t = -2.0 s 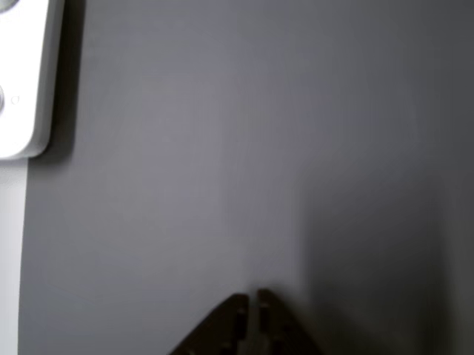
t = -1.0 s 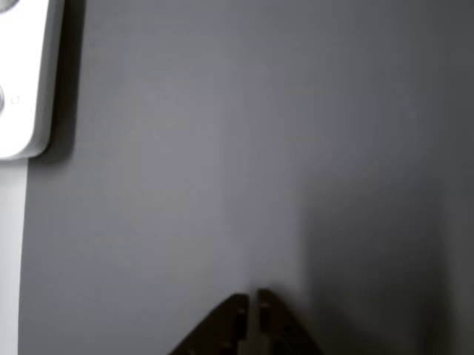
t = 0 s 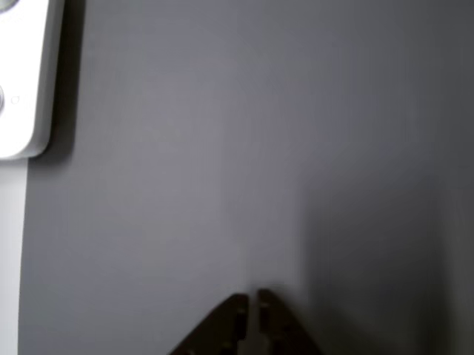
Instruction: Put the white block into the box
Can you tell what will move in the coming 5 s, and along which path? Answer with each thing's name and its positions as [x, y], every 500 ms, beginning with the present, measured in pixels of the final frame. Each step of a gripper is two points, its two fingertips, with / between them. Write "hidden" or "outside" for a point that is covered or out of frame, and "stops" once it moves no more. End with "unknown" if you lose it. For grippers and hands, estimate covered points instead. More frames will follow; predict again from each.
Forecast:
white block: hidden hidden [404, 61] [344, 101] [283, 142] [249, 172] [241, 197] [232, 221] [239, 232] [227, 224] [211, 218]
black robot gripper: [243, 296]/[262, 291] [243, 296]/[262, 291] [243, 296]/[262, 291] [243, 296]/[262, 291] [243, 296]/[262, 291] [243, 297]/[262, 291] [243, 297]/[262, 292] [243, 297]/[262, 292] [243, 297]/[262, 292] [190, 293]/[262, 291] [133, 290]/[261, 290]

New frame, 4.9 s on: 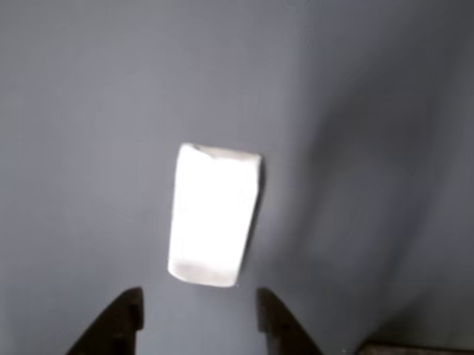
white block: [213, 214] [203, 233] [192, 251] [190, 265] [191, 278] [192, 285] [211, 285] [224, 283] stops
black robot gripper: [137, 289]/[261, 290] [117, 292]/[261, 290] [98, 295]/[261, 290] [99, 294]/[261, 289] [106, 293]/[261, 289] [119, 291]/[261, 288] [151, 289]/[265, 290] [168, 288]/[269, 292] stops

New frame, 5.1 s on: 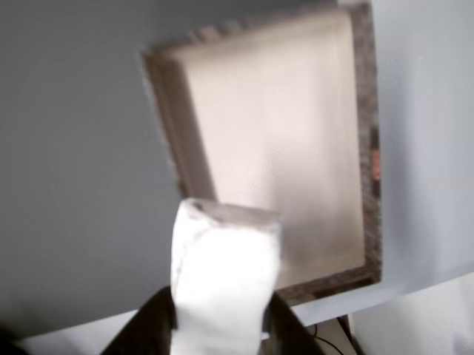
white block: [224, 283] [224, 283] [224, 283] [224, 283] [223, 284] [222, 280] [224, 257] [225, 235] [287, 227] [388, 230] hidden
black robot gripper: [168, 288]/[269, 292] [168, 288]/[269, 292] [168, 288]/[269, 292] [168, 288]/[269, 292] [166, 288]/[268, 292] [160, 288]/[267, 291] [140, 289]/[265, 291] [119, 291]/[263, 290] [123, 290]/[262, 290] [143, 288]/[262, 290] [184, 291]/[262, 290]

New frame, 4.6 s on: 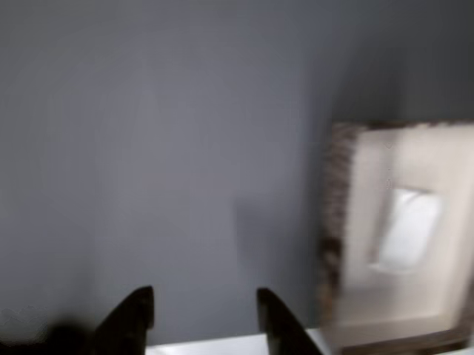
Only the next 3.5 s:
black robot gripper: [147, 288]/[262, 290] [194, 291]/[262, 290] [240, 295]/[262, 291] stops

